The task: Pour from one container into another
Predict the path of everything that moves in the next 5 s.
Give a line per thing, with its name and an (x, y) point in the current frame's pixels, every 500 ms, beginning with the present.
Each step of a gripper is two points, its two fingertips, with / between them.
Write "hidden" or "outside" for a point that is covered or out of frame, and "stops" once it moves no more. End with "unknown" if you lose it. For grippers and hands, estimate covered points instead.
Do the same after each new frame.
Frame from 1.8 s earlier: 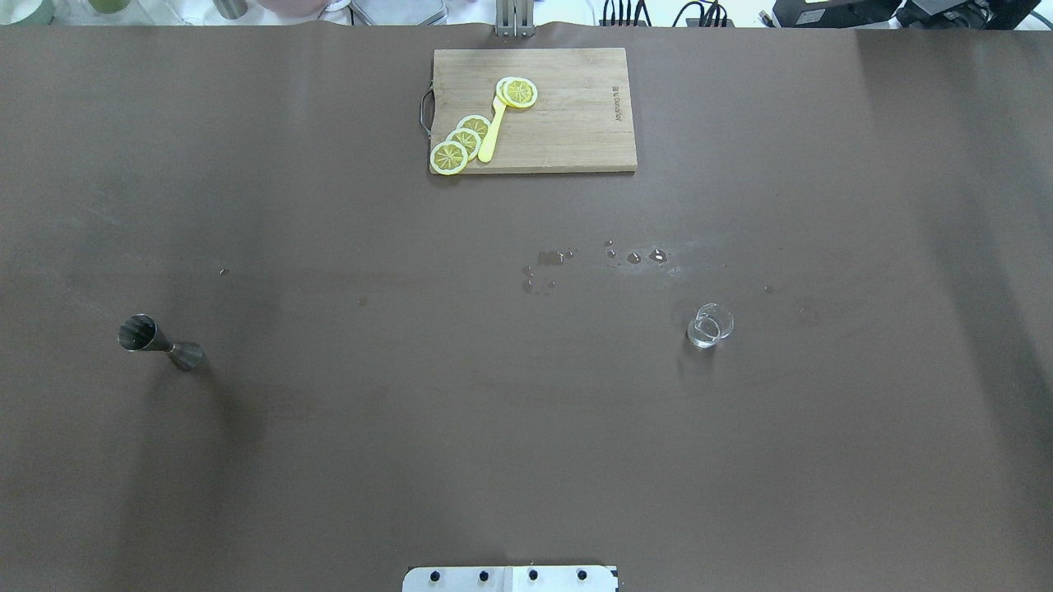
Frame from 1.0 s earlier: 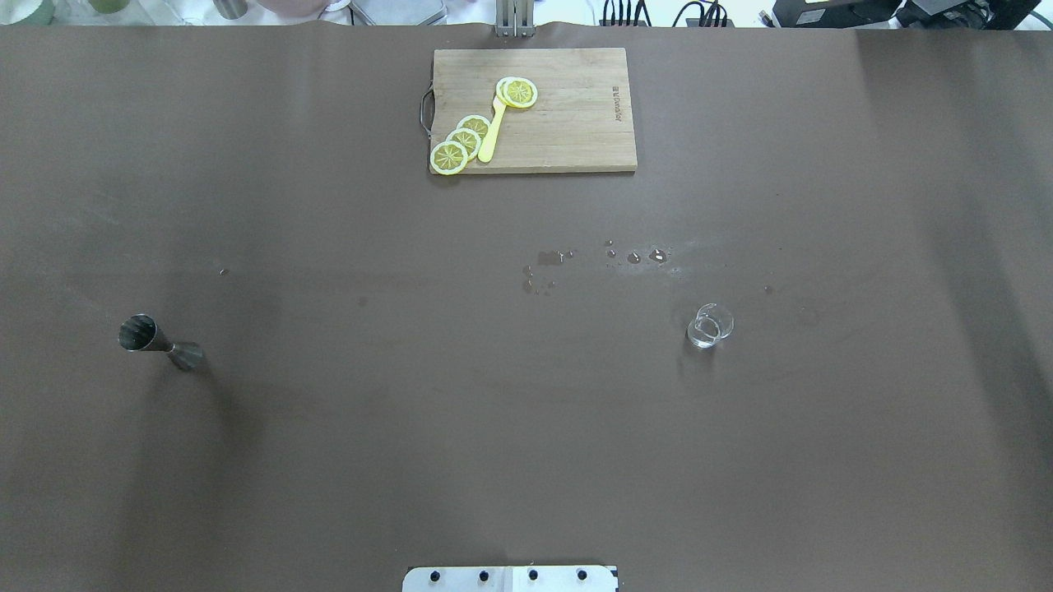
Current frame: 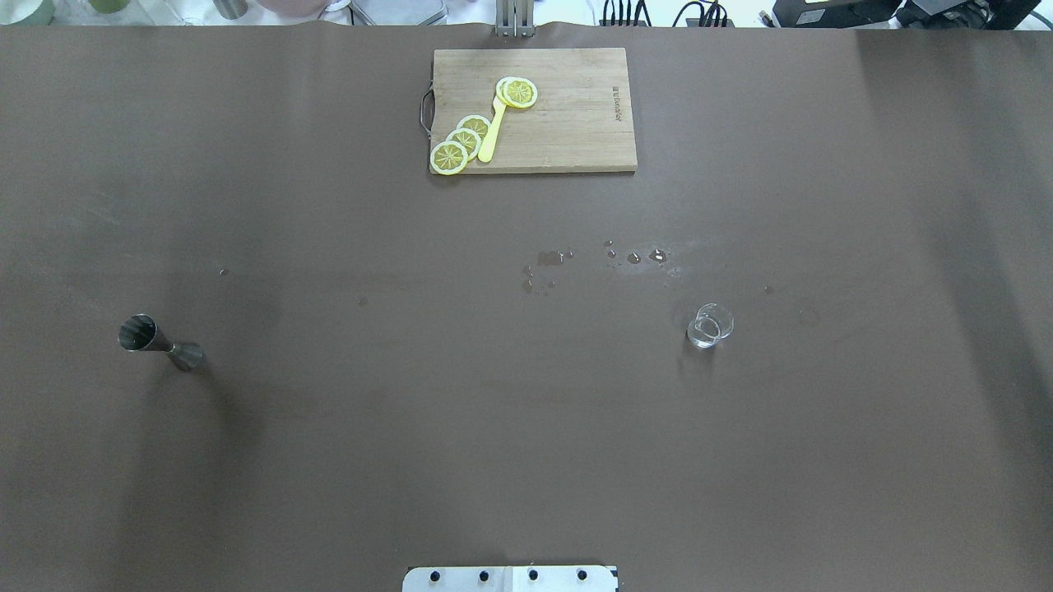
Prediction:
robot's left gripper: outside outside outside outside outside outside outside outside outside (63, 242)/(99, 277) (94, 246)/(139, 283)
robot's right gripper: outside outside outside (1023, 162)/outside (932, 177)/(981, 171) (900, 201)/(937, 188) (882, 226)/(908, 200) (872, 253)/(888, 217) (846, 275)/(859, 232) (826, 280)/(842, 239) (812, 278)/(828, 232)

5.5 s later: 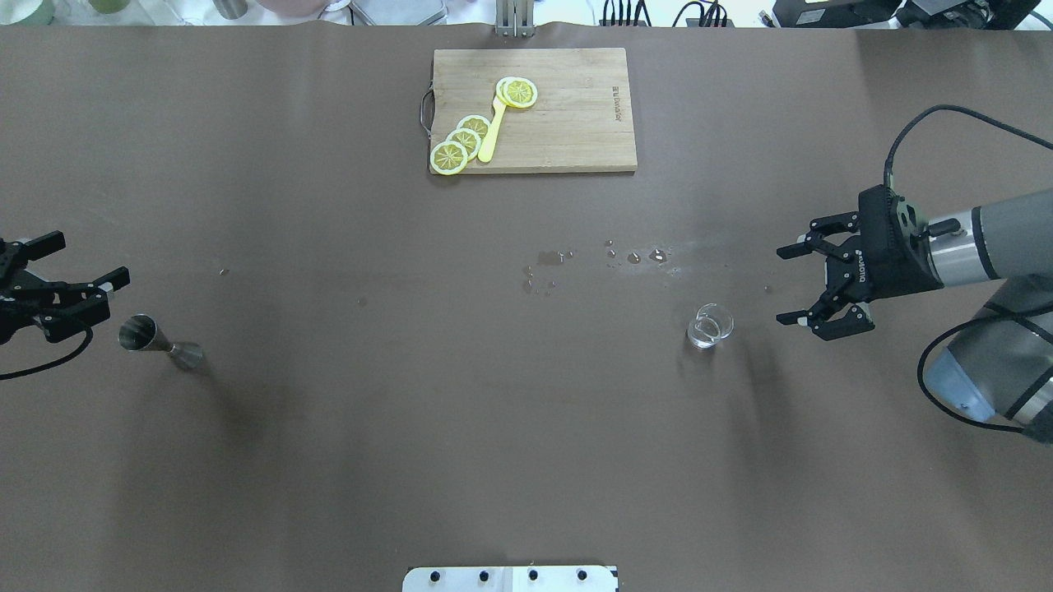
small clear glass cup: (711, 326) (711, 326) (711, 326) (711, 326) (711, 326) (711, 326) (711, 326) (711, 326) (714, 324) (731, 306) (762, 269)
robot's left gripper: (64, 241)/(125, 274) (80, 270)/(134, 299) (47, 297)/(113, 315) (82, 335)/(146, 345) (74, 346)/(139, 353) (85, 355)/(146, 355) (94, 362)/(156, 361) (95, 362)/(156, 361) (96, 362)/(158, 361) (114, 363)/(178, 363) (122, 350)/(186, 347)
robot's right gripper: (778, 317)/(778, 257) (767, 349)/(758, 287) (767, 357)/(756, 297) (748, 350)/(736, 293) (736, 341)/(725, 284) (727, 351)/(714, 294) (719, 360)/(705, 303) (711, 363)/(698, 308) (707, 359)/(696, 316) (720, 326)/(713, 296) (750, 287)/(744, 255)

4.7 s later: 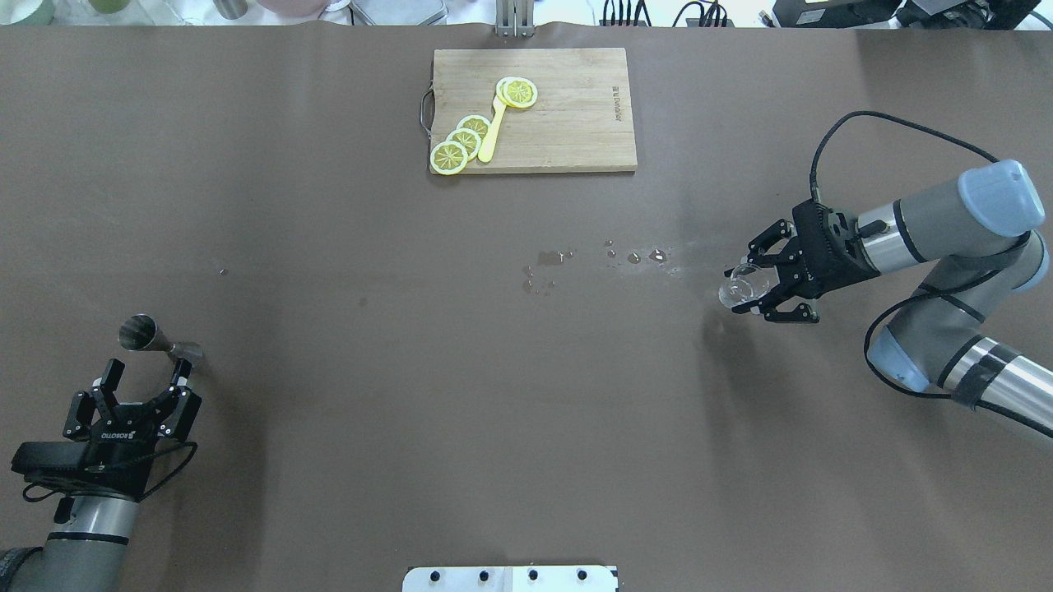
steel jigger: (163, 344) (163, 344) (163, 343) (157, 332) (175, 312) (257, 277) (327, 217) (395, 194) (459, 173) (506, 147) (514, 114)
small clear glass cup: (745, 288) (774, 255) (796, 226) (812, 208) (820, 192) (805, 164) (796, 138) (801, 122) (798, 107) (764, 88) (725, 94)
robot's left gripper: (121, 360)/(184, 359) (127, 343)/(189, 339) (138, 336)/(190, 332) (158, 323)/(172, 321) (178, 297)/(193, 295) (259, 264)/(274, 264) (325, 208)/(340, 208) (393, 184)/(409, 186) (457, 174)/(473, 176) (502, 152)/(517, 155) (501, 106)/(517, 110)
robot's right gripper: (732, 310)/(726, 279) (761, 274)/(756, 242) (783, 245)/(779, 213) (803, 228)/(799, 195) (805, 217)/(801, 183) (788, 190)/(785, 155) (777, 163)/(773, 126) (787, 155)/(781, 115) (786, 142)/(781, 102) (752, 125)/(749, 85) (707, 130)/(703, 88)

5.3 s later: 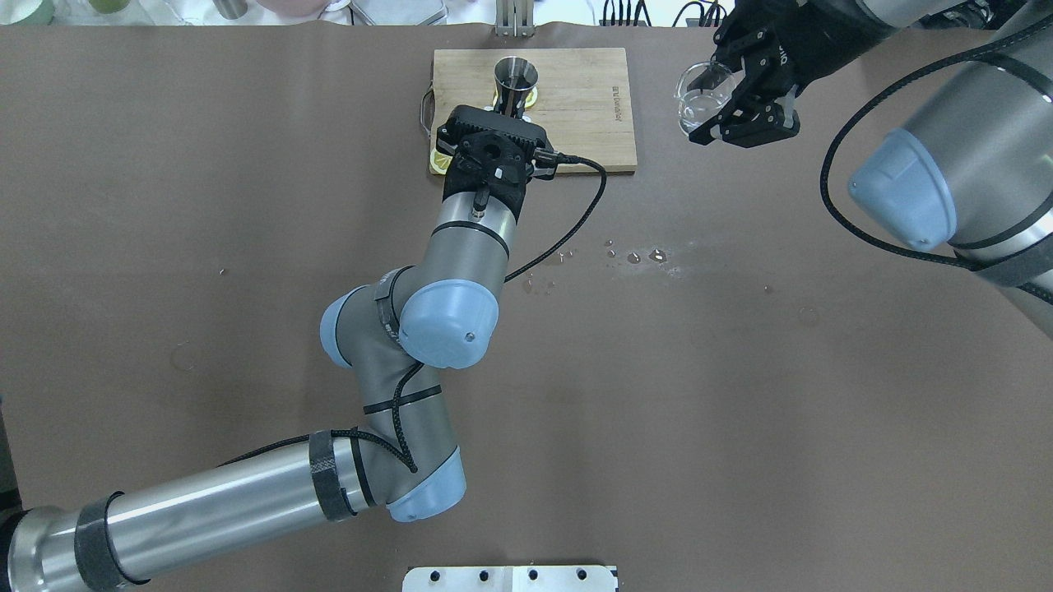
steel jigger: (515, 95) (531, 103) (542, 118) (547, 131) (553, 140) (556, 143) (560, 148) stops
small clear glass cup: (704, 99) (681, 133) (669, 154) (677, 124) (666, 97) (639, 98) (631, 93) (623, 91) (617, 102) (604, 113) hidden
robot's left gripper: (503, 100)/(518, 104) (525, 110)/(541, 114) (533, 123)/(548, 127) (540, 136)/(554, 141) (545, 144)/(559, 149) (547, 145)/(561, 151) (556, 153)/(570, 159) stops
robot's right gripper: (693, 140)/(690, 98) (669, 179)/(664, 139) (659, 199)/(654, 159) (678, 168)/(674, 128) (665, 134)/(662, 95) (644, 141)/(639, 104) (642, 125)/(635, 90) (636, 131)/(627, 96) (634, 143)/(626, 110) (621, 154)/(613, 121) (624, 152)/(615, 119)

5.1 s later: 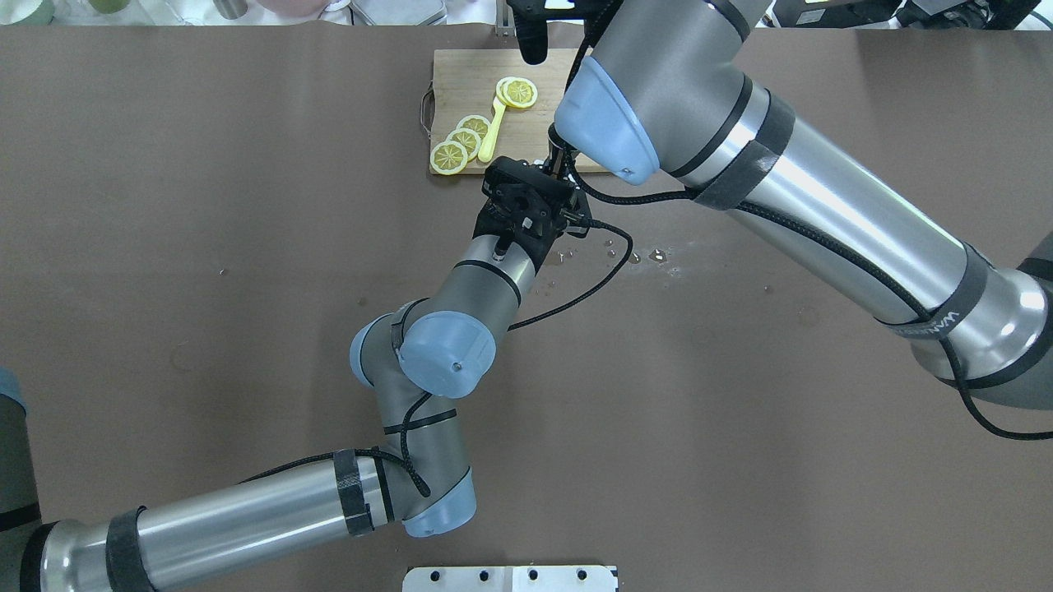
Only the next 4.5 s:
robot's right gripper: (625, 149)/(616, 117) (635, 147)/(624, 116) (623, 138)/(610, 109) (627, 142)/(614, 114) (632, 146)/(619, 119) (628, 147)/(614, 120) (630, 145)/(615, 119) (625, 146)/(611, 119) (644, 121)/(631, 92) (696, 72)/(684, 42)

